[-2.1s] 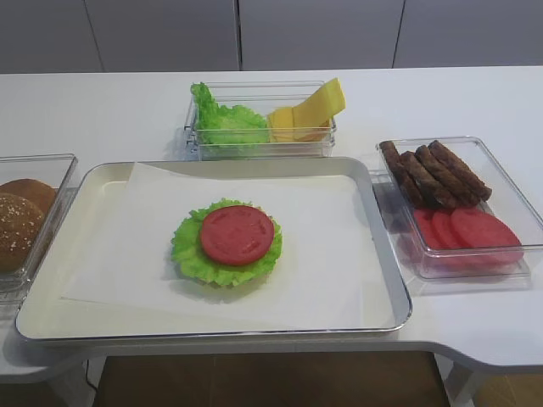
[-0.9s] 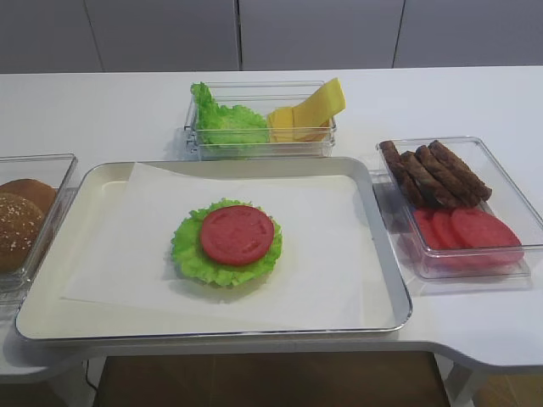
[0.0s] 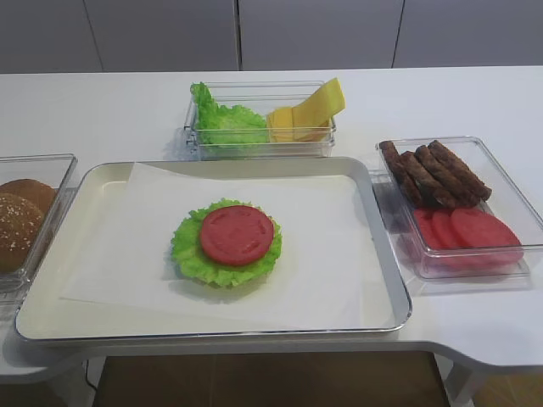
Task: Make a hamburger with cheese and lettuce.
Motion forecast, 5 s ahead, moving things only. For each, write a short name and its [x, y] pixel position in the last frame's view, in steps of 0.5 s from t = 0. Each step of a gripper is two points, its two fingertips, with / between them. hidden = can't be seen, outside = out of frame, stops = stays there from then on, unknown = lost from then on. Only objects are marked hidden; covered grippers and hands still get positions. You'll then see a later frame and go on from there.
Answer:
robot's right gripper: outside outside outside outside [508, 126]/outside [408, 111]/[457, 114] [378, 117]/[423, 121] [370, 145]/[412, 148] [368, 153]/[408, 154] [366, 156]/[406, 158] [359, 153]/[398, 155]

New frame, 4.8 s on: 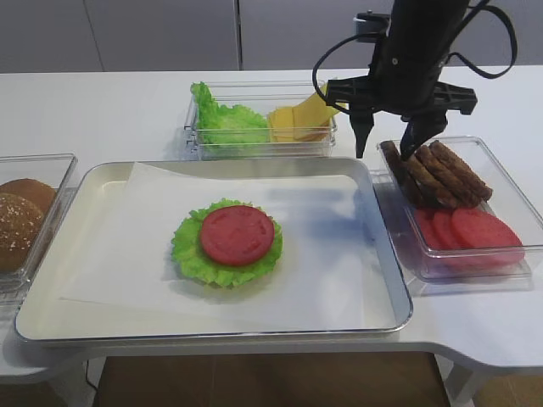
brown meat patty: [401, 174] [401, 174] [401, 174] [401, 174] [401, 174] [402, 174] [399, 174] [395, 168] [388, 155] [379, 140] [351, 138]
clear container of patties and tomato slices: [461, 206] [461, 206] [461, 206] [461, 206] [461, 206] [461, 206] [459, 210] [457, 209] [453, 209] [448, 208] [448, 208]
robot's right gripper: [359, 153]/[398, 156] [364, 153]/[403, 155] [364, 154]/[403, 155] [362, 162]/[402, 163] [366, 162]/[399, 163] [371, 167]/[399, 167] [378, 165]/[391, 165] [379, 157]/[391, 156] [375, 138]/[386, 138] [365, 120]/[377, 121] [359, 108]/[371, 109]

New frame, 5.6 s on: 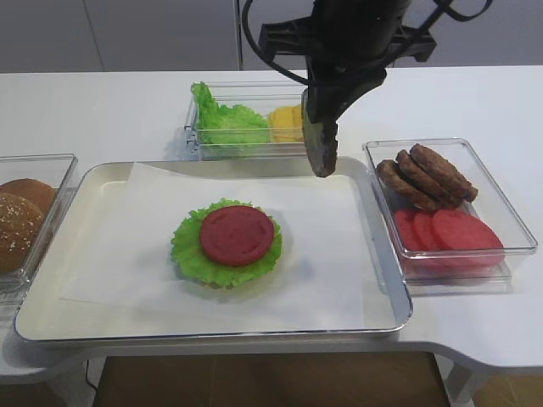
brown meat patty: [319, 135] [302, 153] [280, 156] [258, 160] [258, 162] [260, 168] [261, 179] [262, 179] [265, 178] [267, 181] [269, 191]
robot's right gripper: [311, 116]/[323, 116] [292, 136]/[304, 135] [262, 170]/[274, 168] [233, 146]/[246, 144] [240, 147]/[252, 143] [245, 148]/[257, 144] [245, 163]/[258, 159] [247, 164]/[259, 160] [247, 163]/[260, 159] [250, 162]/[262, 158] [255, 176]/[267, 172]

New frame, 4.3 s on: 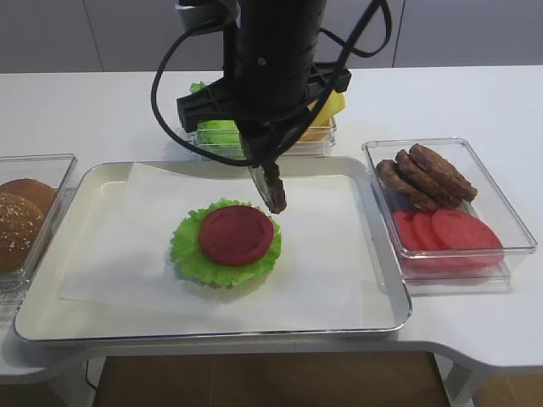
brown meat patty: [266, 176] [270, 190] [268, 194] [269, 195] [270, 195] [270, 195] [269, 196] [269, 196] [267, 199] stops
robot's right gripper: [250, 162]/[262, 158] [256, 176]/[267, 172] [252, 178]/[263, 175] [254, 180]/[266, 176] [255, 179]/[267, 175] [254, 180]/[266, 176] [253, 181]/[265, 177] [252, 181]/[265, 177] [249, 183]/[263, 178] stops

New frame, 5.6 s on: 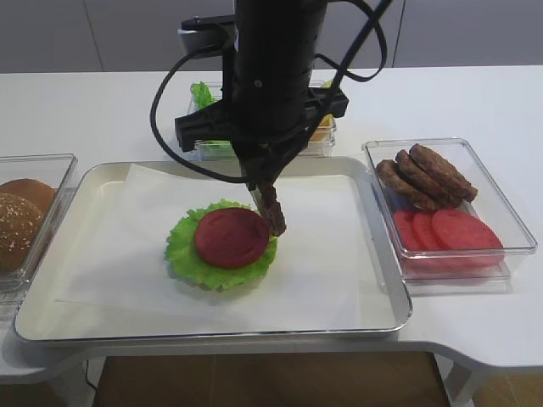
brown meat patty: [265, 202] [259, 206] [238, 240] stops
robot's right gripper: [246, 185]/[260, 181] [234, 189]/[262, 182] [201, 223]/[238, 214] [182, 223]/[234, 212] [182, 170]/[234, 159] [288, 106]/[339, 97] [465, 99]/[524, 88] outside outside stops

